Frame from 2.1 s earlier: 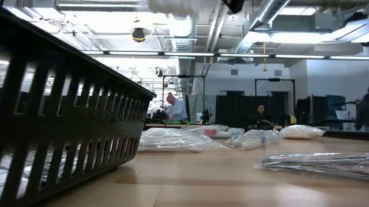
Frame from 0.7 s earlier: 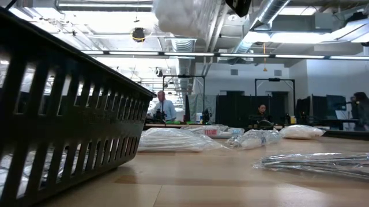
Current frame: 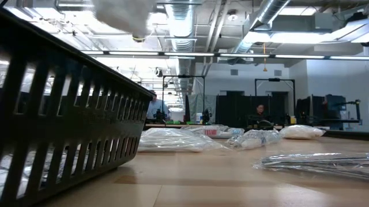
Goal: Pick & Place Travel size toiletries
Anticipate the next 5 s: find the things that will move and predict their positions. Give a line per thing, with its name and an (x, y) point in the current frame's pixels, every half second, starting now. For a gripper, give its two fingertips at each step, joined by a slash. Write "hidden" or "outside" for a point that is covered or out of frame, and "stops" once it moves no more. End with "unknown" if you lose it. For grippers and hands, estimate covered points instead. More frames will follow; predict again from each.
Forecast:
bag of cotton balls: (123, 8) (28, 1) (37, 2) hidden hidden hidden hidden hidden hidden hidden hidden

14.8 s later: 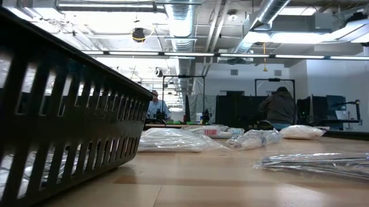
bagged toiletry with red label: (205, 131) (205, 131) (205, 131) (205, 131) (205, 131) (205, 131) (205, 131) (205, 131) (205, 131) (205, 131) (196, 131)
robot's left gripper: outside outside outside outside outside outside outside outside (180, 44)/(180, 43) (211, 91)/(211, 91) (210, 135)/(210, 135)
robot's right gripper: outside outside/(239, 11) (205, 50)/(215, 62) (200, 101)/(210, 103) (194, 107)/(204, 108) (194, 125)/(203, 124) (193, 122)/(202, 122) (218, 64)/(225, 71) (246, 17)/(253, 33) (246, 56)/(253, 62) (247, 60)/(254, 65)

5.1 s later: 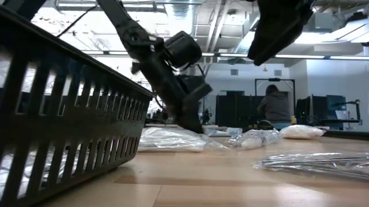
robot's left gripper: (201, 136)/(201, 136) (179, 95)/(179, 95) (193, 118)/(193, 118) (218, 114)/(218, 114) (220, 143)/(220, 143) (222, 110)/(223, 110) (195, 120)/(195, 120) (204, 116)/(204, 116) (202, 118)/(202, 118) (200, 134)/(200, 134) (203, 142)/(203, 142)
robot's right gripper: (248, 59)/(255, 64) (246, 58)/(253, 63) (238, 61)/(248, 66) (245, 61)/(253, 65) (246, 61)/(254, 65) (245, 66)/(252, 68) (240, 87)/(245, 83) (240, 103)/(239, 96) (232, 68)/(228, 79) (240, 75)/(233, 84) (245, 104)/(241, 108)

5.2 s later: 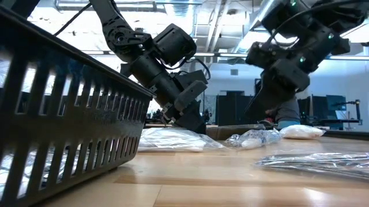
bagged toothbrush with navy grip: (255, 139) (255, 139) (266, 140) (277, 140) (284, 141) stops
robot's left gripper: (203, 143)/(203, 143) (203, 144)/(203, 144) (196, 126)/(196, 126) (166, 64)/(166, 64) (161, 52)/(161, 52) (161, 51)/(161, 51) (168, 62)/(168, 62) (191, 103)/(191, 103) (188, 125)/(188, 125) (191, 125)/(191, 125) (184, 134)/(184, 133)
robot's right gripper: (245, 116)/(243, 116) (238, 144)/(238, 139) (235, 117)/(235, 117) (349, 16)/(349, 16) outside outside outside outside outside outside outside

